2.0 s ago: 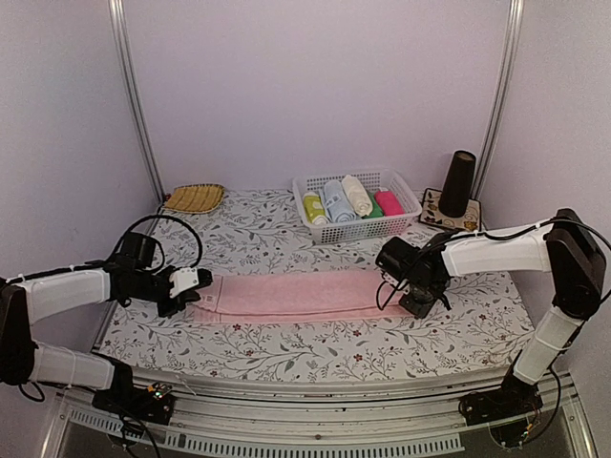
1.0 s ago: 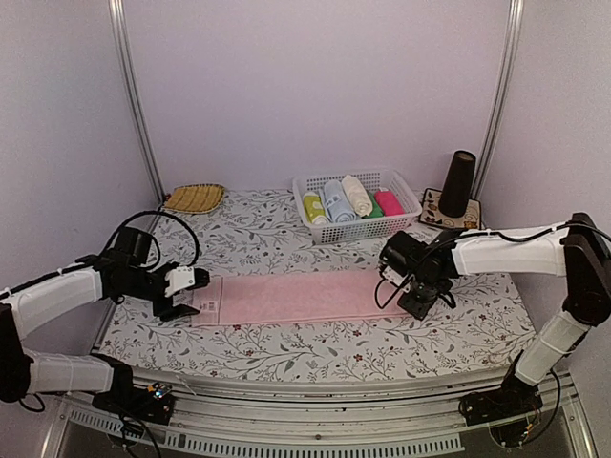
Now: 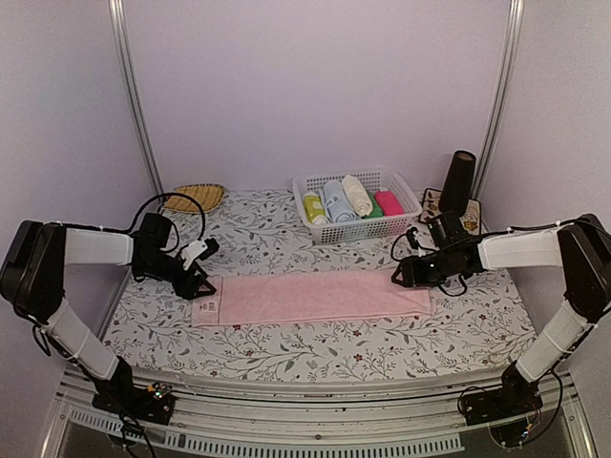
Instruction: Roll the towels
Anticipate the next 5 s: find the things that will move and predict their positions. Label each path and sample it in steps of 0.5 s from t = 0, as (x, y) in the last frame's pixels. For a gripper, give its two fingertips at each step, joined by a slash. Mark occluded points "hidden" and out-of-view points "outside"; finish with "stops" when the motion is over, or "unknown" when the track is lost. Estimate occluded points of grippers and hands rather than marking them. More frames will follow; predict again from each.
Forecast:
robot's left gripper: (206, 278)/(214, 291) (201, 279)/(211, 292) (196, 261)/(210, 280) (199, 257)/(214, 277) (200, 263)/(215, 284) (199, 262)/(215, 284) (196, 254)/(213, 278) stops
robot's right gripper: (393, 278)/(410, 279) (394, 270)/(412, 271) (398, 250)/(421, 252) (409, 260)/(438, 268) (408, 285)/(434, 295) (403, 281)/(421, 290) (407, 287)/(421, 294) (409, 293)/(421, 300) (417, 294)/(429, 306) (418, 299)/(429, 312) (423, 305)/(433, 323)

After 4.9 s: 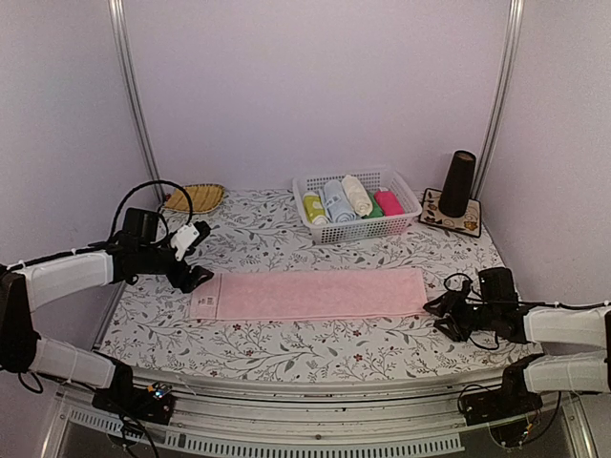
robot's right gripper: (425, 307)/(435, 324) (417, 300)/(426, 321) (414, 295)/(420, 319) (427, 292)/(431, 316) (415, 284)/(423, 306) (405, 287)/(417, 302) (408, 283)/(422, 294) (397, 290)/(411, 297) (399, 287)/(412, 290) (396, 291)/(408, 293) (401, 294)/(415, 300)

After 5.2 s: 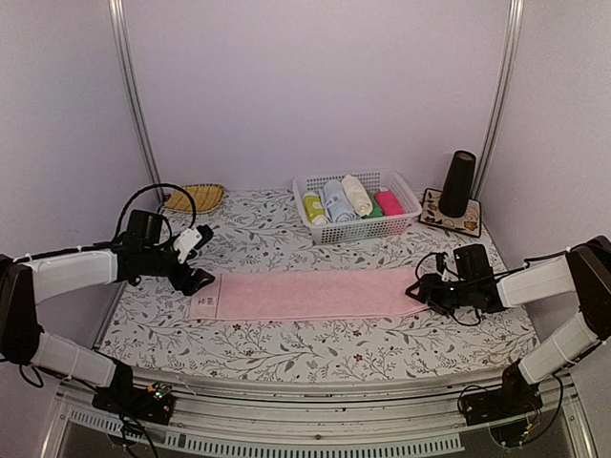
pink towel: (309, 295) (309, 294) (309, 294) (321, 292) (345, 289) (346, 290) (329, 292) (321, 292) (316, 292) (313, 292) (310, 291)
robot's right gripper: (407, 291)/(420, 300) (406, 280)/(416, 290) (415, 289)/(418, 293) (418, 290)/(419, 291) (454, 265)/(455, 266) (416, 258)/(417, 259) (351, 264)/(352, 264) (318, 268)/(319, 268) (299, 272)/(300, 272) (281, 277)/(282, 277) (269, 279)/(270, 279)

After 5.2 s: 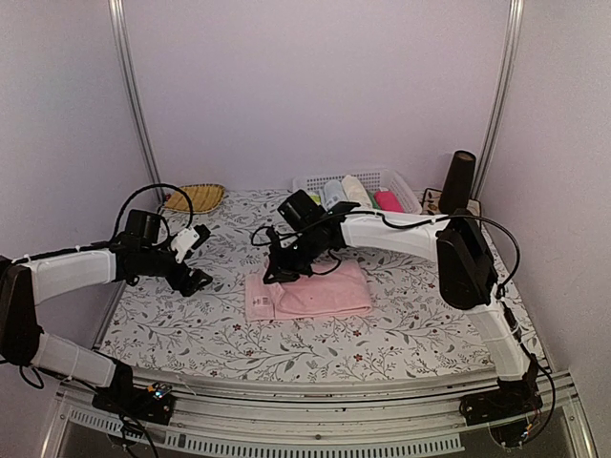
robot's left gripper: (192, 256)/(211, 280) (191, 256)/(211, 280) (191, 256)/(211, 280) (200, 233)/(219, 257) (247, 249)/(256, 266) (256, 268)/(262, 280) (258, 277)/(262, 283) (257, 283)/(258, 284) (252, 284)/(254, 284) (246, 278)/(252, 279) (247, 268)/(254, 271)
robot's right gripper: (265, 283)/(267, 283) (260, 287)/(261, 288) (248, 293)/(262, 296) (251, 279)/(272, 281) (333, 266)/(359, 267) (348, 272)/(373, 273) (347, 263)/(366, 265) (354, 267)/(362, 268) (357, 269)/(365, 270) (352, 268)/(366, 268) (340, 247)/(357, 248)

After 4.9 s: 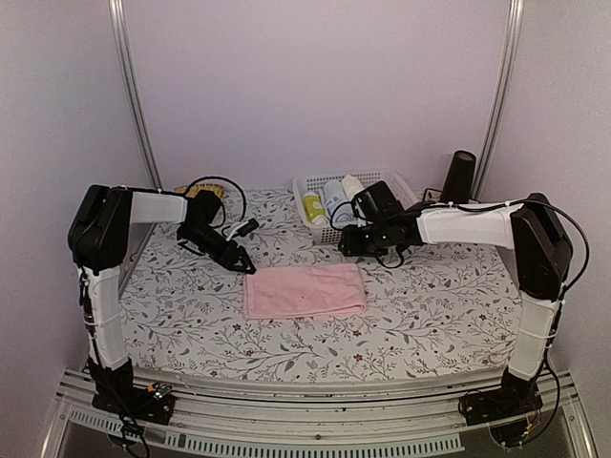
robot's left gripper: (247, 268)/(254, 272) (253, 271)/(255, 273) (251, 275)/(251, 275) (239, 268)/(248, 271) (273, 234)/(279, 242) (286, 268)/(292, 274) (276, 269)/(286, 278) (272, 252)/(276, 267) (266, 304)/(266, 313) (259, 300)/(261, 307) (238, 281)/(250, 292)
robot's right gripper: (340, 246)/(357, 247) (338, 265)/(355, 265) (341, 266)/(356, 266) (339, 267)/(360, 267) (326, 261)/(353, 264) (325, 279)/(345, 287) (327, 283)/(347, 291) (324, 270)/(343, 277) (325, 289)/(342, 299) (329, 290)/(346, 300) (335, 251)/(359, 257)

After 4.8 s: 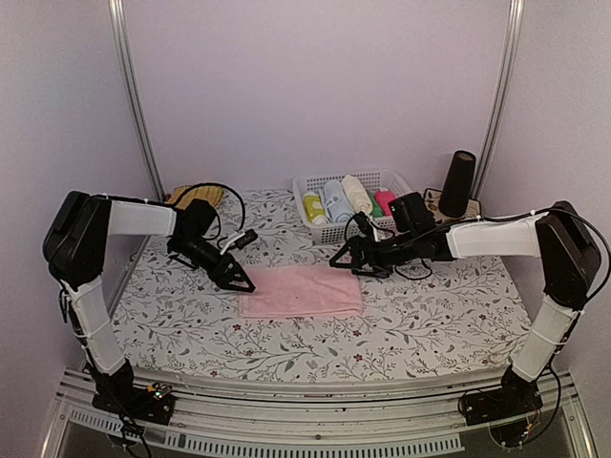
pink towel: (301, 291) (299, 289) (297, 286) (291, 289) (282, 295) (273, 301) stops
robot's left gripper: (245, 280)/(253, 290) (237, 286)/(248, 293) (243, 275)/(247, 278) (219, 246)/(239, 262) (213, 233)/(234, 250) (223, 234)/(241, 249) (270, 246)/(273, 253) (284, 268)/(288, 272) (283, 270)/(289, 274) (280, 264)/(288, 270) (256, 223)/(267, 236)
robot's right gripper: (332, 264)/(353, 272) (338, 267)/(366, 270) (336, 271)/(366, 271) (320, 262)/(349, 260) (310, 275)/(337, 271) (293, 338)/(322, 326) (287, 294)/(313, 288) (274, 293)/(293, 287) (268, 286)/(287, 282) (274, 293)/(294, 289) (277, 280)/(299, 273)

